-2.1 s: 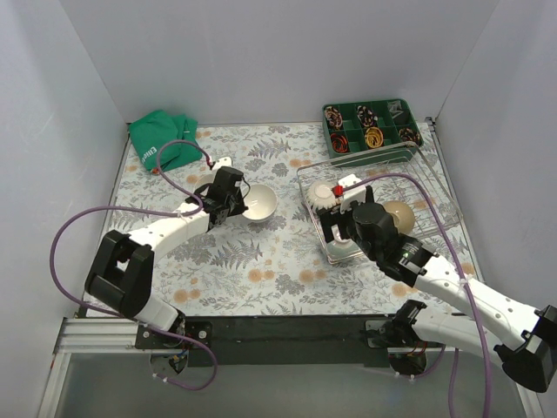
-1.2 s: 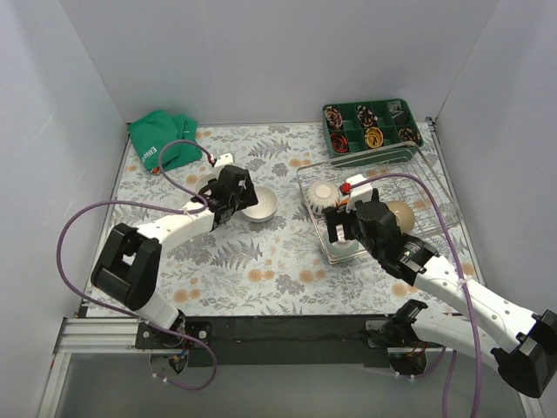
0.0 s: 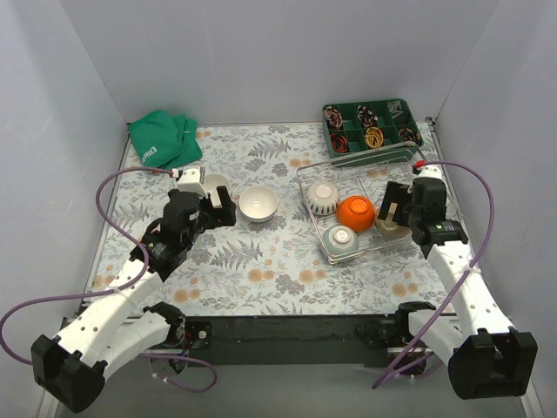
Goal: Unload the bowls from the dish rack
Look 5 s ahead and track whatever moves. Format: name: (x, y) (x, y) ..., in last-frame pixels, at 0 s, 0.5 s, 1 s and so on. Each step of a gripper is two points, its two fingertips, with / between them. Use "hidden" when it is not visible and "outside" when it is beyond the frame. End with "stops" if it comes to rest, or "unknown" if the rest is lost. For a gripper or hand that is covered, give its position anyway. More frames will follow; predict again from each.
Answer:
tan bowl with black interior: (393, 220) (393, 220) (393, 220) (393, 220) (393, 220) (393, 220) (392, 220) (390, 218) (387, 208) (382, 193) (337, 190)
robot's right gripper: (383, 208)/(414, 213) (386, 210)/(413, 217) (388, 209)/(414, 216) (392, 199)/(417, 202) (390, 207)/(412, 206) (387, 210)/(407, 208) (384, 218)/(403, 216) (385, 217)/(401, 214) (387, 207)/(406, 203) (378, 198)/(399, 189) (333, 197)/(351, 180)

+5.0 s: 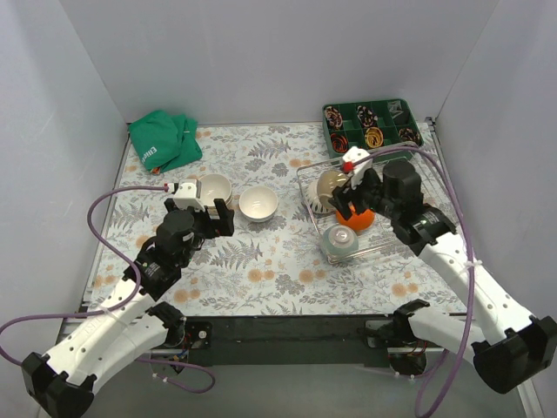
tan bowl with black interior: (334, 190) (284, 213) (279, 226) (278, 221) (276, 221) (270, 219) (260, 209) (236, 184) (212, 181) (214, 184) (213, 186)
robot's left gripper: (200, 209)/(233, 210) (204, 214)/(236, 213) (213, 213)/(243, 209) (236, 214)/(265, 207) (244, 228)/(268, 221) (258, 232)/(260, 231) (241, 214)/(244, 213) (216, 185)/(218, 185) (189, 183)/(192, 182) (196, 188)/(199, 187) (192, 187)/(203, 183)
robot's right gripper: (328, 198)/(346, 180) (280, 226)/(290, 202) (276, 241)/(280, 222) (276, 240)/(273, 228) (274, 237)/(271, 225) (272, 242)/(268, 231) (272, 239)/(272, 224) (270, 241)/(282, 219) (280, 244)/(296, 219) (287, 241)/(306, 218) (289, 242)/(309, 220)

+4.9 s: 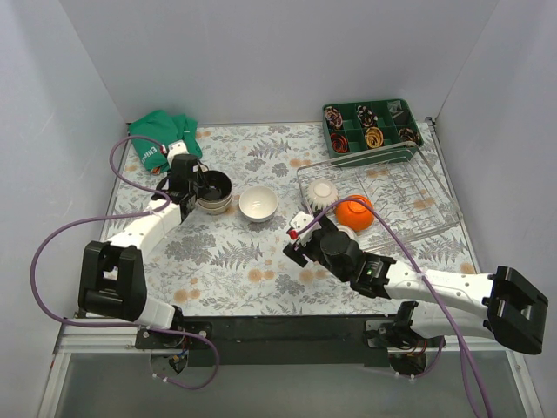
robot's left gripper: (192, 187)/(202, 183) (188, 183)/(200, 178) (175, 191)/(202, 181) (180, 200)/(211, 194) (179, 202)/(211, 196) (179, 202)/(211, 196) (180, 203)/(211, 198) (180, 204)/(212, 198) (181, 204)/(213, 199) (185, 205)/(217, 201) (188, 205)/(219, 202)
robot's right gripper: (289, 242)/(309, 220) (292, 240)/(312, 219) (320, 211)/(345, 196) (332, 201)/(356, 189) (330, 210)/(351, 198) (337, 210)/(358, 197) (338, 212)/(358, 197) (331, 204)/(359, 193) (350, 208)/(376, 219) (363, 206)/(380, 227) (364, 200)/(376, 222)

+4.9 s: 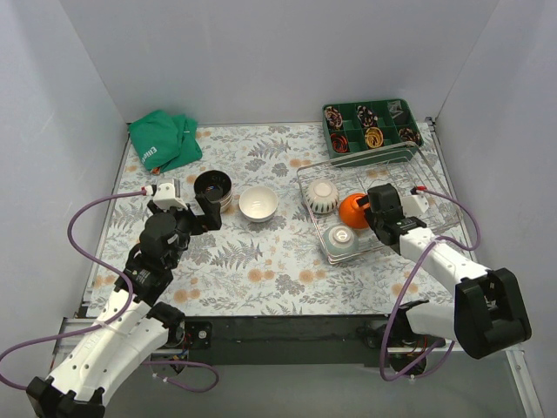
orange bowl: (357, 211) (356, 209) (355, 206) (356, 204) (356, 202) (356, 201) (356, 200) stops
striped white bowl: (323, 197) (322, 196) (321, 193) (323, 190) (323, 189) stops
pale green bowl: (340, 241) (340, 241) (339, 237) (340, 234) (340, 233) (340, 231) stops
robot's right gripper: (365, 200)/(378, 223) (363, 199)/(374, 222) (362, 197)/(372, 220) (364, 195)/(373, 217) (362, 193)/(372, 217) (363, 193)/(372, 217) (364, 196)/(372, 216) (365, 201)/(368, 209) (366, 205)/(368, 210) (371, 205)/(371, 205) (372, 197)/(372, 197)

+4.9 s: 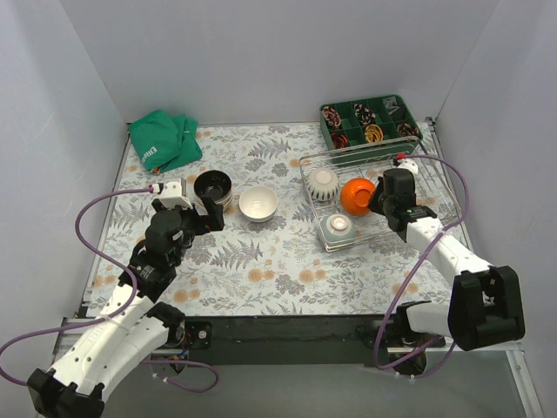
robot's right gripper: (373, 199)/(373, 199) (368, 189)/(368, 189) (364, 184)/(367, 184) (354, 191)/(374, 188) (348, 201)/(366, 196) (346, 192)/(362, 188) (335, 196)/(356, 188) (338, 205)/(360, 191) (340, 206)/(362, 189) (344, 204)/(363, 188) (347, 203)/(362, 191)

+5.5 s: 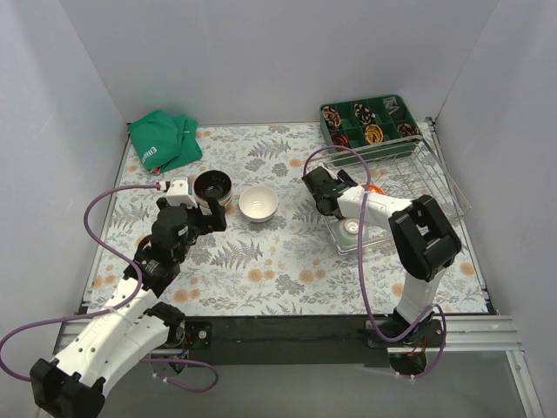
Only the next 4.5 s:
robot's right gripper: (350, 206)/(364, 192) (350, 206)/(364, 193) (349, 206)/(365, 195) (349, 198)/(363, 194) (350, 195)/(360, 193) (350, 186)/(362, 183) (348, 217)/(360, 213) (344, 215)/(354, 213) (345, 204)/(365, 201) (350, 209)/(374, 212)

